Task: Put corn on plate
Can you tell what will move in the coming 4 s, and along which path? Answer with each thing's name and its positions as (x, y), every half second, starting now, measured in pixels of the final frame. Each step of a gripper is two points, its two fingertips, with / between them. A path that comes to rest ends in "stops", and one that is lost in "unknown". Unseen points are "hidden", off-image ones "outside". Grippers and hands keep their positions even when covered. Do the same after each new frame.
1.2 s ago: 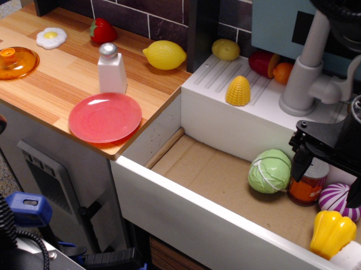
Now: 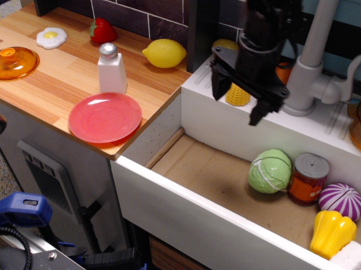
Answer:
yellow toy corn: (238, 91) (238, 91) (238, 91) (238, 91) (237, 91) (191, 71) (129, 81) (107, 90) (105, 92)
black robot gripper: (217, 100)/(252, 124) (213, 78)/(246, 99) (223, 70)/(256, 87) (227, 81)/(256, 95) (225, 94)/(249, 106) (173, 74)/(204, 87) (114, 84)/(142, 97) (94, 94)/(121, 105) (93, 96)/(120, 108)

